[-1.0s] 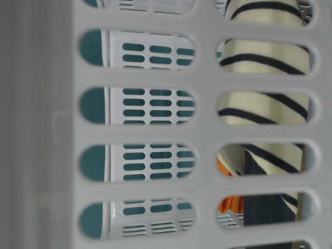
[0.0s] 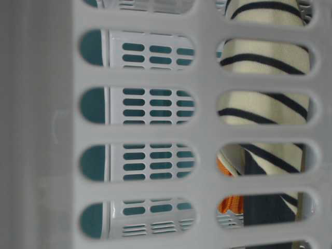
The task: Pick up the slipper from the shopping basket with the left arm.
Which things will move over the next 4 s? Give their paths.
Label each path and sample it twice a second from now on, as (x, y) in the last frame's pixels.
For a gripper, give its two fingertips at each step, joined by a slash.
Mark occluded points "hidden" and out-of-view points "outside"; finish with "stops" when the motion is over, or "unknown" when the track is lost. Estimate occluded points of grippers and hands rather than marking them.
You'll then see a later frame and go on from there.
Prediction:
cream slipper with dark stripes: (269, 127) (269, 127) (269, 127) (270, 129) hidden hidden hidden hidden (70, 148)
black and white robot gripper: outside (129, 100)/(133, 113) (235, 99)/(233, 113) (252, 107)/(253, 121) outside outside outside outside outside

